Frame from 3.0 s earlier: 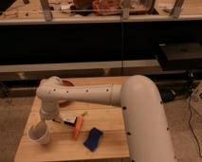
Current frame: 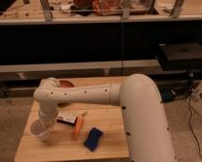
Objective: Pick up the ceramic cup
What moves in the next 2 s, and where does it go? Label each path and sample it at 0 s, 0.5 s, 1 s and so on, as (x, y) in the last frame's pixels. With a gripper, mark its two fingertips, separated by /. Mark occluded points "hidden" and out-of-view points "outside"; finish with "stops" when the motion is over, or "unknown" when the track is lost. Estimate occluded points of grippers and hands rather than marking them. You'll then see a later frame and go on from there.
white ceramic cup: (40, 130) (41, 128) (42, 125) (43, 123) (44, 122)
robot gripper: (46, 128)/(50, 127) (47, 126)/(50, 125) (47, 124)/(51, 123) (48, 122)/(52, 121) (49, 120)/(53, 120)

